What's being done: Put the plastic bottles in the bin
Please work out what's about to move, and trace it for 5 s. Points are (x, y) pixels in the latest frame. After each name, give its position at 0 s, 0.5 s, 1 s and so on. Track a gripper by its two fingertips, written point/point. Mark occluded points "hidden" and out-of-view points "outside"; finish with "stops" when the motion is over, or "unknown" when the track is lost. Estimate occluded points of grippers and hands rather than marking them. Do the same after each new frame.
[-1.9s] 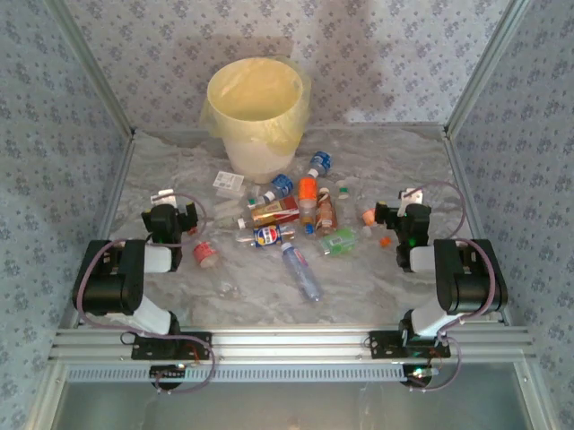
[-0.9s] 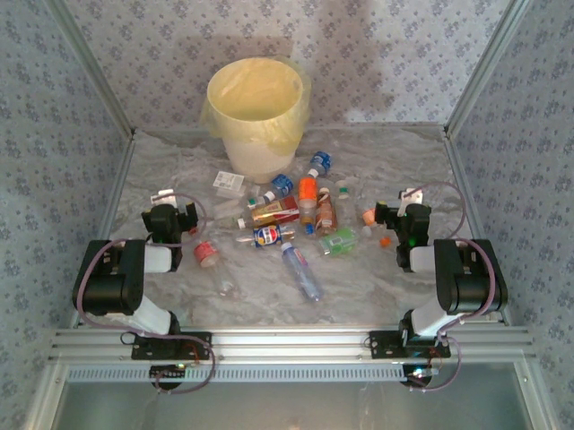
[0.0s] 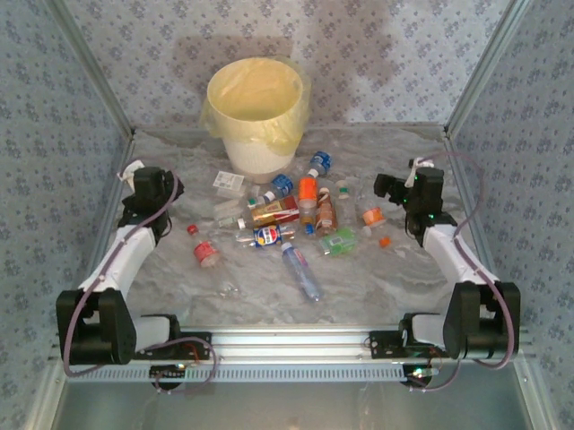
clear bottle with orange cap: (370, 214) (371, 215) (374, 211) (382, 189) (335, 164) (308, 154) (277, 122) (244, 84) (230, 61) (227, 76) hidden
robot's left gripper: (139, 195)/(167, 177) (167, 210)/(191, 191) (174, 210)/(198, 191) (211, 190)/(236, 181) (289, 179)/(309, 188) (301, 167)/(319, 178) (308, 168)/(319, 176) (263, 116)/(279, 119) (231, 62)/(247, 60) (230, 92)/(246, 90) (215, 96)/(243, 92)
robot's right gripper: (385, 177)/(415, 185) (369, 210)/(398, 217) (373, 213)/(394, 218) (384, 192)/(400, 197) (332, 155)/(342, 159) (307, 148)/(315, 151) (306, 147)/(316, 152) (347, 141)/(373, 148) (354, 174)/(383, 183) (356, 179)/(387, 189) (364, 184)/(395, 195)

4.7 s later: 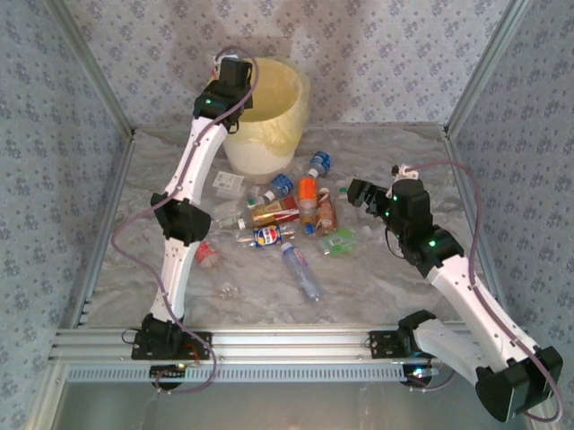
cola bottle with red cap: (213, 264) (213, 264) (213, 264) (213, 264) (213, 264) (213, 264) (204, 237) (191, 203) (191, 129) (190, 61) (199, 65)
white bin with yellow liner: (257, 118) (252, 120) (248, 121) stops
robot's left gripper: (221, 92)/(240, 89) (215, 99)/(248, 95) (219, 103)/(254, 99) (190, 168)/(222, 156) (180, 256)/(206, 236) (195, 265)/(219, 249) (202, 262)/(218, 253) (181, 222)/(197, 212) (181, 120)/(199, 113) (175, 54)/(196, 47) (185, 61)/(206, 55)
robot's right gripper: (358, 181)/(389, 191) (365, 185)/(396, 196) (365, 193)/(398, 202) (363, 199)/(395, 207) (363, 196)/(395, 204) (362, 197)/(393, 205) (362, 197)/(393, 205) (355, 195)/(387, 200) (354, 184)/(386, 188) (355, 185)/(387, 188) (360, 185)/(393, 190)

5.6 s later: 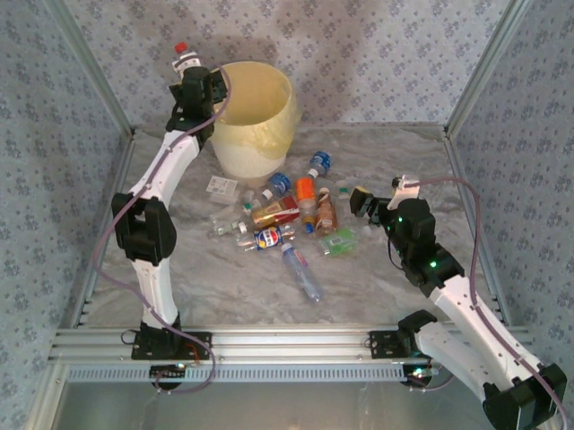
cola bottle with red cap: (205, 87) (240, 127) hidden hidden hidden hidden hidden hidden hidden hidden hidden
slim bluish bottle with white cap: (302, 273) (302, 273) (302, 273) (302, 273) (302, 273) (300, 273) (301, 256) (303, 228) (294, 204) (286, 194) (283, 186)
robot's left gripper: (183, 83)/(211, 73) (182, 84)/(214, 72) (182, 120)/(213, 105) (179, 194)/(208, 178) (184, 223)/(211, 207) (190, 224)/(217, 208) (198, 222)/(224, 207) (214, 206)/(238, 195) (264, 192)/(280, 187) (278, 180)/(294, 178) (285, 169)/(293, 169)
robot's right gripper: (361, 187)/(394, 191) (363, 192)/(396, 196) (359, 211)/(393, 214) (322, 245)/(354, 238) (305, 292)/(333, 274) (301, 297)/(322, 281) (303, 293)/(317, 283) (301, 250)/(314, 244) (292, 232)/(302, 226) (284, 226)/(292, 218) (282, 215)/(291, 206)

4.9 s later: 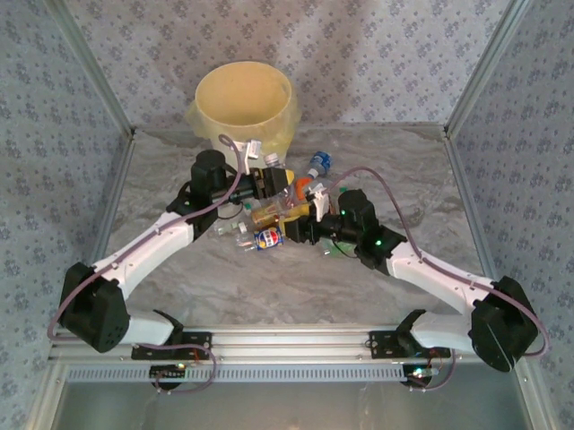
slim bluish bottle with white cap: (283, 189) (283, 172) (275, 143) (254, 97) (243, 73) (251, 95) (260, 120) (263, 132) stops
robot's left gripper: (284, 173)/(294, 173) (286, 157)/(295, 158) (273, 130)/(286, 130) (242, 76)/(258, 73) (226, 51)/(242, 46) (243, 79)/(258, 72) (254, 83)/(279, 73) (260, 85)/(286, 77) (240, 92)/(267, 87) (200, 142)/(229, 134) (180, 176)/(210, 165)
robot's right gripper: (281, 219)/(290, 211) (285, 204)/(300, 190) (313, 201)/(341, 188) (339, 203)/(372, 199) (340, 203)/(373, 199) (341, 204)/(374, 201) (342, 205)/(375, 202) (351, 203)/(384, 207) (370, 213)/(396, 232) (370, 223)/(383, 252) (349, 219)/(361, 245)

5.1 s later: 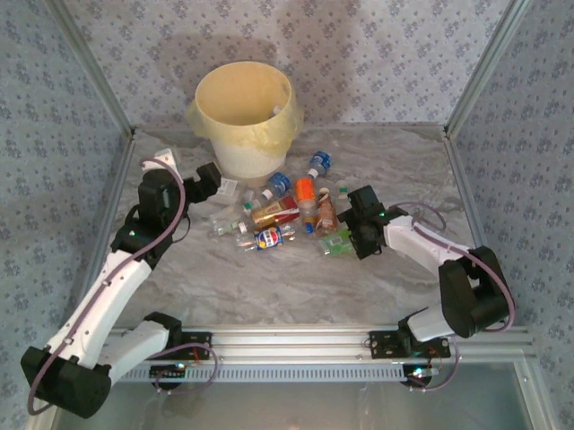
bottle with green label: (343, 240) (345, 242) (347, 249) (344, 245) (336, 221) (327, 196) (323, 191) (317, 183) (311, 174) (281, 102) (265, 63)
robot's left gripper: (178, 176)/(209, 165) (178, 177)/(210, 166) (179, 178)/(211, 167) (198, 176)/(228, 171) (248, 184)/(275, 192) (300, 196)/(318, 212) (312, 199)/(323, 211) (312, 196)/(322, 206) (300, 184)/(312, 192) (269, 118)/(286, 123) (254, 73)/(271, 72)
robot's right gripper: (346, 221)/(358, 246) (347, 226)/(358, 249) (350, 236)/(361, 257) (352, 230)/(361, 246) (339, 197)/(353, 207) (328, 175)/(342, 182) (319, 174)/(333, 180) (322, 170)/(340, 179) (353, 172)/(377, 181) (358, 180)/(384, 190) (356, 183)/(383, 194)

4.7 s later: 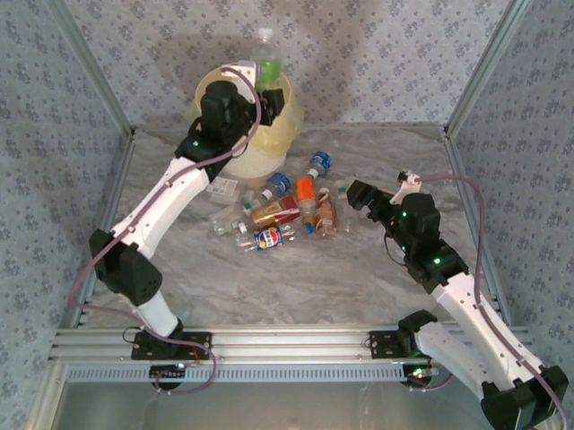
bottle with green label: (268, 65) (264, 62) hidden hidden hidden (237, 121) stops
Pepsi bottle with blue cap: (273, 236) (273, 236) (273, 236) (273, 238) (274, 244) (275, 247) (275, 245) (274, 241) (274, 236) (274, 228) (265, 213)
robot's left gripper: (260, 86)/(277, 88) (256, 82)/(273, 79) (248, 84)/(276, 74) (251, 104)/(282, 96) (240, 115)/(272, 115) (230, 156)/(261, 171) (252, 209)/(271, 236) (263, 225)/(275, 251) (280, 228)/(287, 249) (280, 228)/(285, 241) (268, 197)/(278, 209)
robot's right gripper: (357, 180)/(383, 191) (356, 184)/(383, 194) (357, 185)/(385, 195) (358, 187)/(386, 197) (359, 187)/(387, 197) (357, 187)/(386, 195) (357, 189)/(387, 196) stops

